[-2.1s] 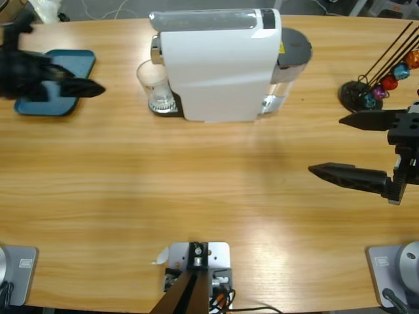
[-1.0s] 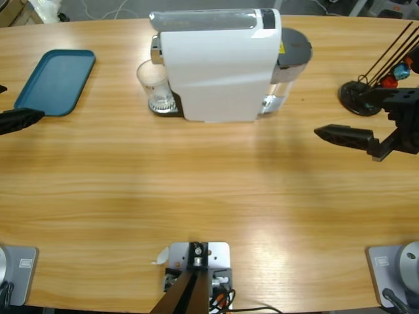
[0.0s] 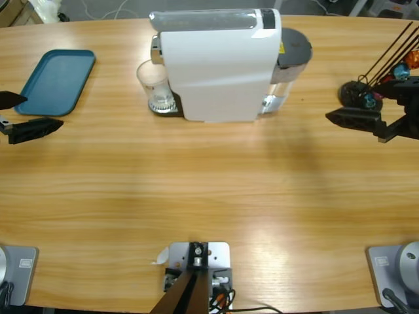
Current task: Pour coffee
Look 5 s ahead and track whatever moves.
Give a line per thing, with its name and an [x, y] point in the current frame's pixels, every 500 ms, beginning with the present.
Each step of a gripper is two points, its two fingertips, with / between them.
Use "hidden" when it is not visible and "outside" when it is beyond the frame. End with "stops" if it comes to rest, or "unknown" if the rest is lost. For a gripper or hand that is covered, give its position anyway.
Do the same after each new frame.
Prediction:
robot's left gripper: [10, 98]/[44, 123] [29, 100]/[62, 122] [29, 100]/[62, 122] stops
robot's right gripper: [342, 114]/[385, 89] [352, 105]/[392, 86] [368, 36]/[368, 36] outside outside outside outside outside outside [277, 3]/[277, 3] [273, 3]/[273, 3]

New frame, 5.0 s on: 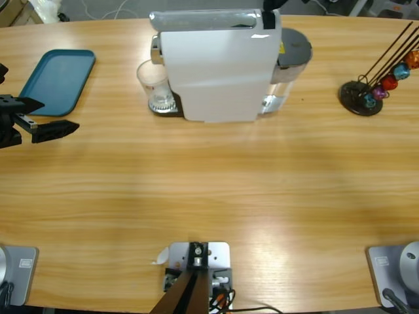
robot's right gripper: [273, 3]/[273, 3] [346, 17]/outside [337, 130]/[370, 91] [326, 153]/[358, 114] [320, 154]/[352, 117] [317, 155]/[349, 119] [317, 155]/[349, 118] [316, 157]/[347, 119] stops

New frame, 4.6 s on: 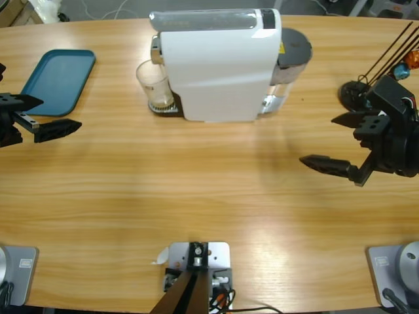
robot's left gripper: [28, 101]/[65, 124] [28, 101]/[65, 124] [28, 101]/[65, 124] [30, 100]/[66, 124] [46, 78]/[78, 106] [75, 72]/[103, 102] [99, 59]/[123, 83] [119, 57]/[140, 80] [115, 64]/[133, 88] [130, 66]/[142, 87] [126, 62]/[138, 82]

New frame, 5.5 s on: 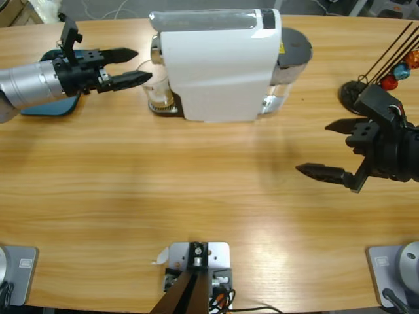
clear glass cup: [156, 86] [156, 87] [156, 87] [156, 87] [155, 88] [155, 88] [115, 81] [66, 72] [46, 73] [44, 80] [44, 85]
robot's left gripper: [126, 54]/[138, 76] [134, 64]/[144, 85] [135, 63]/[146, 86] [135, 67]/[149, 92] [143, 77]/[146, 84] [144, 78]/[145, 80] [112, 57]/[114, 60] [57, 61]/[60, 62] [31, 62]/[35, 63] [21, 70]/[45, 71] [26, 85]/[54, 86]
robot's right gripper: [311, 167]/[339, 128] [308, 168]/[334, 129] [306, 164]/[333, 125] [306, 165]/[333, 126] [305, 166]/[331, 127] [302, 168]/[328, 129] stops

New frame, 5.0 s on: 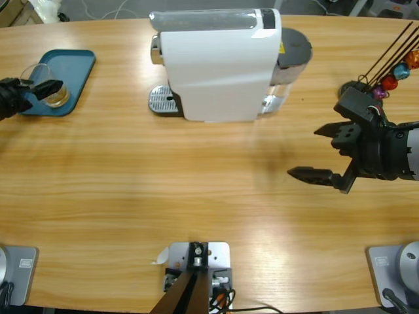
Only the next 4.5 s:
robot's left gripper: [26, 85]/[54, 86] outside/[22, 55] [27, 92]/[58, 124] [19, 110]/[38, 132] [30, 116]/[46, 141] [45, 122]/[60, 145] [50, 126]/[64, 149] [53, 126]/[68, 148] stops

